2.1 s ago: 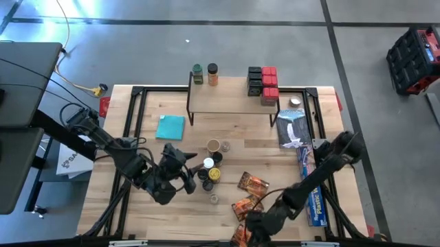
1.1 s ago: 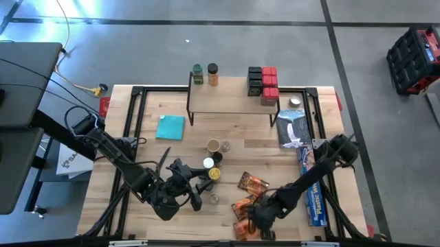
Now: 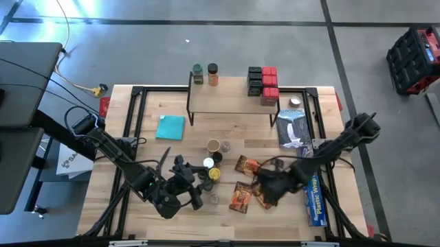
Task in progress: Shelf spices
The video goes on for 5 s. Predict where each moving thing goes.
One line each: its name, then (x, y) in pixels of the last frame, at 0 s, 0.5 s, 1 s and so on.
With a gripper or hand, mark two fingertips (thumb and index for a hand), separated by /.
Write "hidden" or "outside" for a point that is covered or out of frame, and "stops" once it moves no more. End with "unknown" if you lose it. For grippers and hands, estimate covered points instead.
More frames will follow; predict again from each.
orange seasoning packet: (265, 194) (265, 194) (264, 194) (263, 194) (260, 194) (258, 194) (256, 194) (254, 191) (253, 187) (243, 153) (240, 118)
robot's left gripper: (208, 168)/(214, 178) (209, 169)/(214, 180) (211, 165)/(216, 176) (212, 165)/(217, 176) (226, 172)/(229, 183) (255, 183)/(255, 195) (253, 185)/(253, 196) (253, 184)/(253, 194) (252, 188)/(252, 189) (243, 152)/(243, 152) (241, 92)/(241, 92)

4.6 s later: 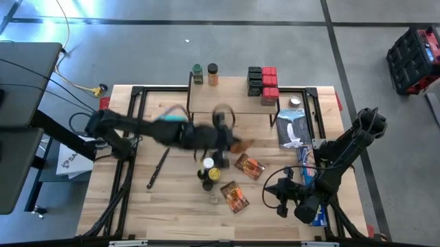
orange seasoning packet: (241, 146) (239, 111) (239, 84) (238, 84) (238, 83) (238, 82) (238, 82) (238, 80) stops
human hand: outside outside outside (211, 244)/(213, 238) (210, 243)/(211, 235) (210, 243)/(211, 235) (211, 241)/(213, 234) (209, 236)/(212, 229) (210, 231)/(215, 224) stops
robot's left gripper: (242, 138)/(242, 138) (241, 86)/(241, 86) (240, 77)/(240, 77) (239, 76)/(239, 76) (237, 78)/(237, 80) (237, 75)/(238, 80) (238, 74)/(238, 74) (238, 71)/(238, 71) stops

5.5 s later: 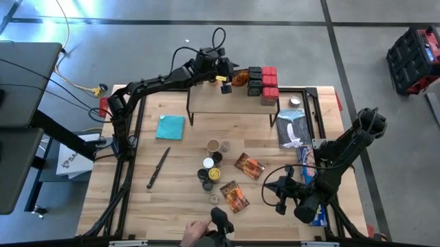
orange seasoning packet: (250, 167) (250, 167) (250, 167) (250, 169) (252, 176) (254, 182) (256, 188) (258, 193) (257, 194) (261, 194) (265, 193)
robot's left gripper: (238, 66)/(240, 72) (237, 61)/(239, 69) (235, 72)/(237, 81) (234, 143)/(234, 149) (240, 186)/(240, 190) (243, 189)/(243, 193) (249, 193)/(249, 196) (247, 190)/(248, 193) (243, 189)/(243, 193) (244, 190)/(245, 193) (253, 188)/(255, 197)
robot's right gripper: (264, 185)/(264, 185) (264, 185)/(264, 185) (263, 186)/(263, 186) (254, 170)/(255, 167) (256, 183)/(257, 181) (263, 204)/(264, 201) (268, 204)/(270, 201) (255, 194)/(258, 185) (255, 190)/(255, 189) (259, 189)/(259, 189) (262, 182)/(262, 182)

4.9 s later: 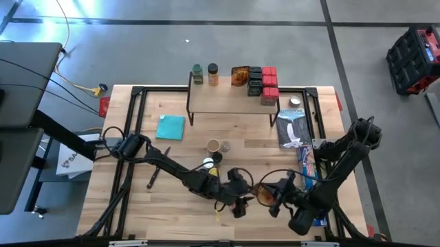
orange seasoning packet: (265, 194) (266, 191) (266, 190) (261, 188) (253, 189) (245, 191) (241, 192) (242, 180) (241, 143) (238, 105) (237, 90)
robot's left gripper: (253, 188)/(255, 197) (257, 188)/(260, 198) (254, 184)/(256, 194) (256, 182)/(258, 190) (257, 183)/(257, 183) (246, 182)/(246, 182) (243, 188)/(243, 188) (243, 183)/(243, 183) (240, 129)/(240, 129) (234, 96)/(234, 96) (233, 82)/(233, 82)
robot's right gripper: (262, 184)/(262, 184) (263, 180)/(263, 180) (267, 180)/(267, 180) (265, 176)/(265, 176) (265, 177)/(265, 177) (268, 190)/(270, 183) (252, 197)/(253, 187) (254, 187)/(254, 186) (264, 178)/(265, 173) (259, 149)/(261, 144) (255, 148)/(258, 144)

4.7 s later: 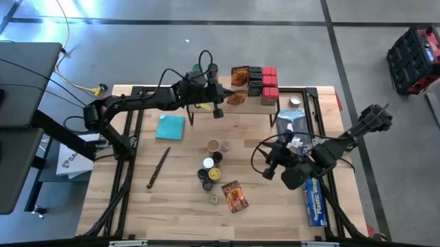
orange seasoning packet: (236, 97) (238, 84) (238, 83) (238, 82) (238, 83) (238, 84) (238, 84) (239, 84) (239, 84) stops
human hand: outside (202, 246)/(197, 244) (206, 245)/(200, 242) (208, 243)/(202, 239) (209, 241)/(204, 237) stops
robot's left gripper: (234, 92)/(234, 92) (235, 80)/(235, 80) (234, 79)/(234, 79) (235, 81)/(235, 81) (236, 80)/(236, 80) (235, 77)/(236, 83) (233, 77)/(235, 82) (234, 80)/(234, 80) stops

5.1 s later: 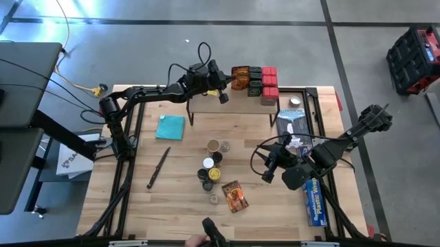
orange seasoning packet: (234, 197) (234, 197) (234, 197) (234, 197) (234, 197) (234, 197) (237, 194) (243, 188) (250, 182) stops
robot's left gripper: (235, 78)/(235, 78) (236, 79)/(237, 80) (236, 78)/(238, 83) (235, 75)/(237, 80) (229, 74)/(230, 79) (226, 119)/(227, 125) (218, 153)/(219, 158) (225, 157)/(227, 162) (241, 166)/(242, 170) stops
robot's right gripper: (255, 150)/(257, 146) (255, 151)/(257, 147) (255, 151)/(257, 147) (254, 152)/(257, 147) (254, 158)/(255, 153) (242, 190)/(242, 186) (235, 194)/(235, 193) (251, 179)/(251, 179) (257, 173)/(258, 170) (248, 171)/(252, 164) (251, 170)/(251, 170)

